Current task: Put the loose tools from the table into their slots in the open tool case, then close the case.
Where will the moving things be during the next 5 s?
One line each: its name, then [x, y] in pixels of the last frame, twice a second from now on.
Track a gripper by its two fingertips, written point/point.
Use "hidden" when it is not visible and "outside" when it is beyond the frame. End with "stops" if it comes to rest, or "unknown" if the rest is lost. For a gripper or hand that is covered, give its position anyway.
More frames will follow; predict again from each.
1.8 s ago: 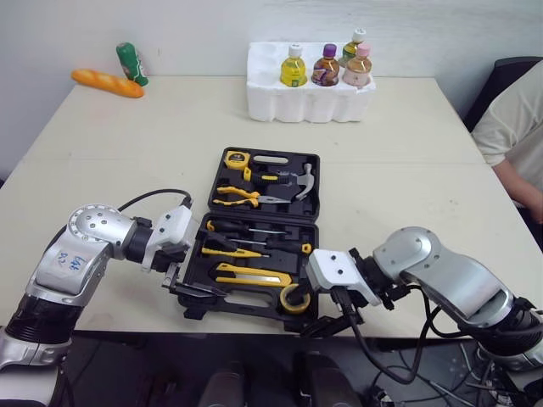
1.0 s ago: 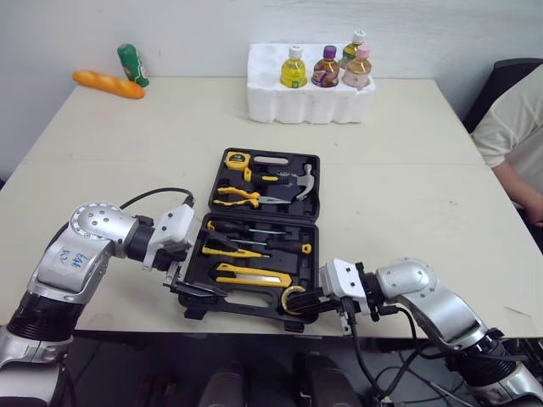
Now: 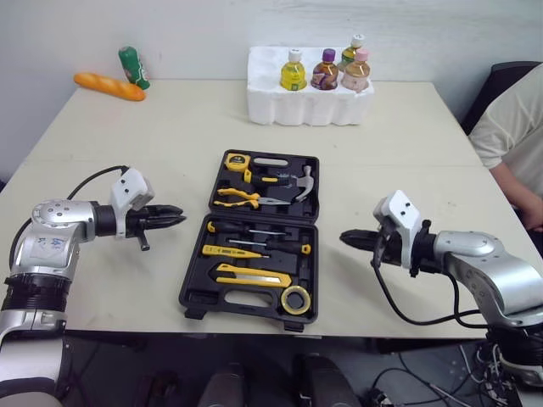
black tool case: [257, 236] [259, 234] [282, 239] [289, 242] [284, 242] [284, 242] [284, 242] [285, 243] [285, 236] [285, 216] [284, 227]
yellow tape roll: [295, 300] [297, 300] [325, 306] [334, 310] [332, 308] [332, 308] [332, 308] [332, 309] [333, 304] [326, 287] hidden
left gripper: [187, 218]/[183, 211] [216, 218]/[212, 213] [230, 222]/[227, 218] [230, 226]/[220, 216] [223, 220]/[207, 208] [238, 202]/[235, 199] [245, 202]/[240, 204] [248, 206]/[242, 210] [246, 202]/[241, 208] [238, 190]/[233, 188] [204, 210]/[192, 198]
right gripper: [339, 238]/[342, 234] [316, 226]/[318, 221] [333, 228]/[336, 223] [353, 234]/[364, 223] [357, 230]/[374, 215] [333, 210]/[339, 211] [327, 209]/[334, 212] [323, 210]/[330, 213] [323, 204]/[329, 209] [332, 194]/[338, 193] [361, 238]/[367, 223]

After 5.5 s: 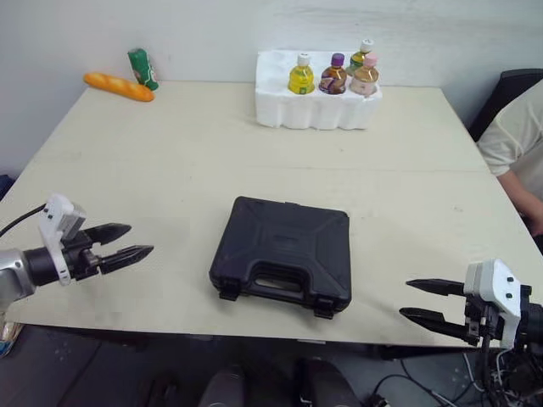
black tool case: [283, 255] [284, 254] [285, 252] [290, 256] [296, 260] [299, 265] [301, 268] [301, 268] [300, 268] stops
left gripper: [154, 248]/[132, 226] [200, 206]/[196, 201] [243, 190]/[240, 187] [240, 209]/[237, 205] [236, 228]/[233, 224] [234, 243]/[233, 238] [288, 236]/[288, 232] [341, 234]/[343, 230] [361, 244]/[363, 240] [356, 245]/[358, 241] [341, 245]/[344, 240]
right gripper: [399, 311]/[406, 282] [359, 322]/[360, 316] [333, 321]/[334, 315] [345, 302]/[347, 297] [358, 284]/[360, 278] [366, 268]/[368, 263] [378, 270]/[380, 265] [378, 270]/[379, 265] [371, 264]/[372, 259] [359, 252]/[361, 247] [377, 270]/[379, 265]

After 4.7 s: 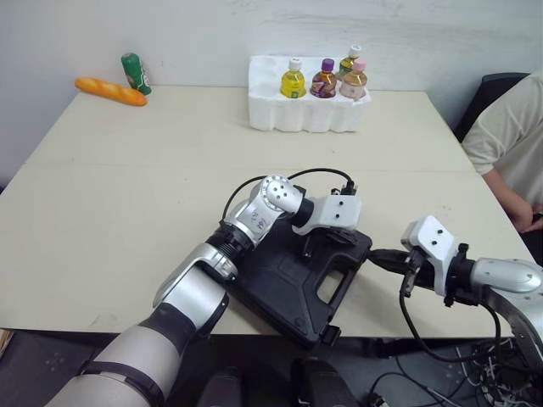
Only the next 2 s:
left gripper: [355, 245]/[357, 241] [333, 244]/[335, 240] [307, 305]/[311, 301] stops
right gripper: [366, 258]/[367, 253] [384, 278]/[386, 273] [358, 343]/[359, 337] [343, 337]/[344, 331] [327, 331]/[329, 325]

